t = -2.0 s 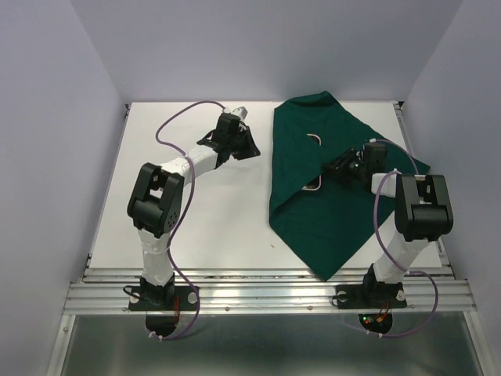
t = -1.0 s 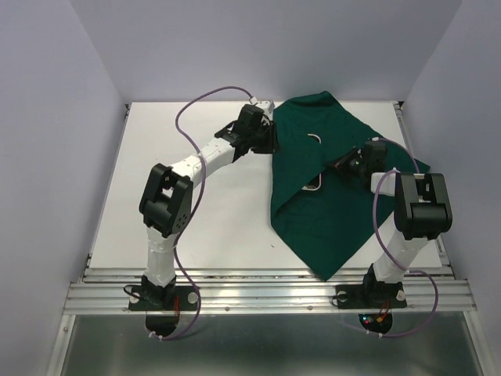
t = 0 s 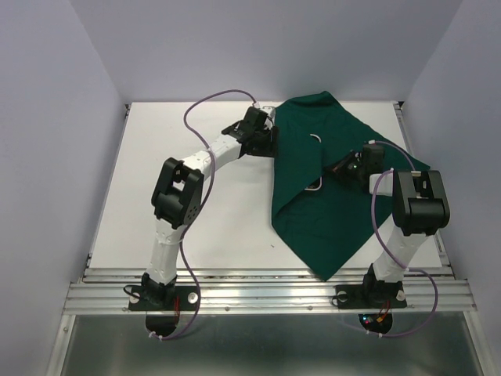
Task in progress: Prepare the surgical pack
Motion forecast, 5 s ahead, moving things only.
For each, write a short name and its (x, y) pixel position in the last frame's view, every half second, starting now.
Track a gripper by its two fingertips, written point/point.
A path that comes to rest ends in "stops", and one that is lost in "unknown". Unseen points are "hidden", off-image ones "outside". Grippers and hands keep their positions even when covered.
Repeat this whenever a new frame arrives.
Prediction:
left gripper: (278, 153)/(274, 157) (262, 143)/(258, 146) (271, 152)/(267, 155) (277, 153)/(274, 155) stops
right gripper: (325, 168)/(326, 171) (325, 168)/(326, 171) (333, 169)/(339, 177) (337, 161)/(347, 172) (336, 130)/(348, 140) (326, 107)/(337, 116) (314, 107)/(322, 115) (314, 108)/(321, 114) (319, 111)/(322, 114) (323, 115)/(326, 119) (327, 120)/(330, 124)

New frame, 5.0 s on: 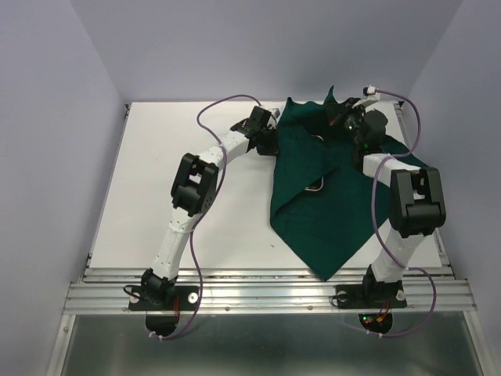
dark green surgical drape: (333, 179) (334, 180) (333, 180) (333, 180) (333, 180) (333, 180) (333, 180) (333, 180) (333, 180) (328, 180) (312, 181)
steel instrument tray: (302, 163) (302, 163) (303, 163) (303, 163) (303, 163) (303, 163) (302, 163) (302, 163) (301, 163) (294, 162) (275, 164)
left gripper: (279, 153)/(276, 155) (279, 154)/(276, 156) (279, 154)/(276, 157) (276, 149)/(272, 151) (270, 152)/(267, 155) (269, 157)/(266, 159) (276, 161)/(273, 164) (279, 160)/(276, 162) (279, 157)/(276, 159) (271, 157)/(268, 159) (251, 164)/(247, 166)
right gripper: (327, 119)/(330, 123) (328, 139)/(332, 143) (323, 97)/(331, 110) (326, 108)/(336, 117) (337, 160)/(347, 167) (336, 175)/(346, 182) (328, 171)/(335, 176) (331, 164)/(337, 168) (334, 158)/(340, 161) (316, 159)/(320, 162) (296, 158)/(300, 161)

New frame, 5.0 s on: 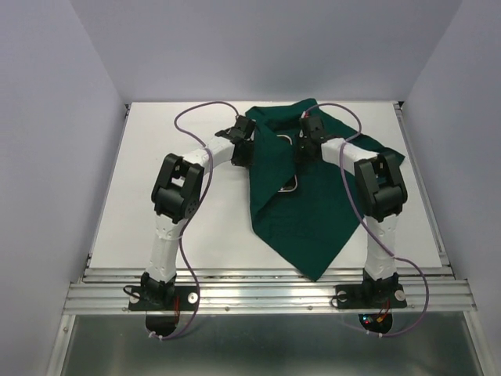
dark green surgical drape: (312, 181) (306, 182) (300, 184) stops
steel instrument tray: (275, 164) (270, 165) (266, 166) stops
left gripper: (251, 164)/(247, 166) (248, 158)/(244, 160) (245, 152)/(240, 154) (241, 145)/(236, 146) (237, 140)/(233, 142) stops
right gripper: (296, 158)/(300, 161) (300, 138)/(307, 143) (303, 118)/(314, 124) (302, 104)/(313, 109) (299, 103)/(305, 108) (292, 110)/(296, 114) (281, 128)/(286, 132) (289, 152)/(298, 158) (294, 134)/(305, 143) (287, 134)/(297, 146) (282, 123)/(291, 132)

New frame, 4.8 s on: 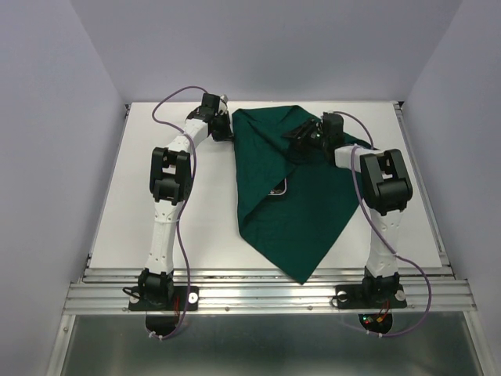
left gripper: (235, 138)/(232, 140) (235, 138)/(232, 140) (230, 137)/(227, 139) (235, 135)/(232, 137) (243, 133)/(239, 136) (244, 131)/(241, 134) (235, 123)/(232, 127) (243, 132)/(240, 135) (241, 133)/(238, 136) (241, 130)/(238, 133) (238, 121)/(235, 124)
right gripper: (283, 136)/(293, 146) (282, 104)/(288, 110) (276, 93)/(282, 98) (275, 94)/(281, 99) (275, 97)/(281, 102) (276, 98)/(281, 104) (276, 95)/(282, 100) (277, 93)/(283, 98) (280, 84)/(286, 90) (291, 83)/(297, 90) (304, 98)/(316, 105)

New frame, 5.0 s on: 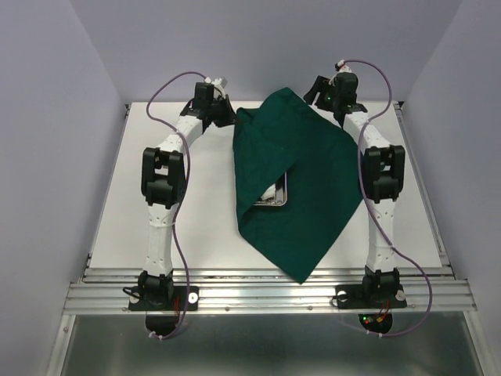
dark green surgical drape: (297, 180) (297, 180) (297, 180) (297, 180) (296, 187) (296, 195) (296, 201) stops
steel instrument tray: (265, 176) (265, 176) (265, 176) (265, 176) (264, 183) (263, 192) (263, 197) stops
left gripper: (238, 121)/(235, 124) (237, 117)/(234, 120) (240, 110)/(236, 117) (250, 118)/(244, 125) (251, 122)/(246, 127) (249, 124)/(245, 128) (249, 128)/(246, 131) (251, 133)/(248, 136) (250, 133)/(247, 136) (247, 134)/(244, 137) (245, 134)/(242, 137)
right gripper: (305, 99)/(317, 107) (314, 146)/(324, 150) (315, 154)/(325, 159) (320, 154)/(329, 160) (314, 148)/(325, 153) (306, 140)/(317, 145) (296, 129)/(308, 134) (289, 118)/(299, 123) (301, 128)/(305, 132) (315, 147)/(319, 150) (314, 149)/(319, 153)

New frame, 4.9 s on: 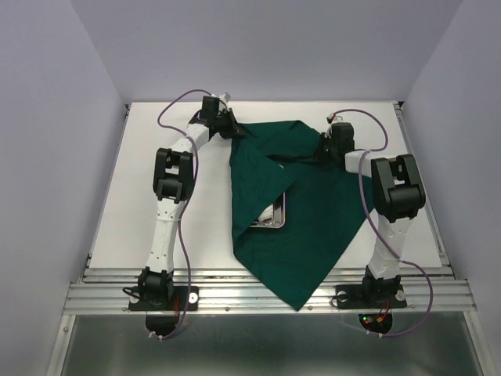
dark green surgical drape: (296, 204) (296, 204) (296, 204) (296, 204) (296, 203) (294, 197) stops
left gripper: (245, 134)/(242, 137) (245, 135)/(242, 138) (245, 135)/(242, 138) (245, 135)/(242, 138) (244, 135)/(241, 138) (243, 133)/(240, 136) (252, 126)/(243, 132) (255, 116)/(242, 123) (251, 119)/(240, 124) (246, 124)/(236, 129) (242, 128)/(234, 132)
right gripper: (315, 156)/(319, 159) (307, 121)/(318, 127) (288, 120)/(300, 127) (280, 120)/(291, 127) (280, 119)/(284, 122) (277, 103)/(281, 107) (275, 97)/(280, 102) (272, 103)/(283, 112) (272, 114)/(281, 121) (268, 118)/(276, 124) (264, 119)/(272, 125)

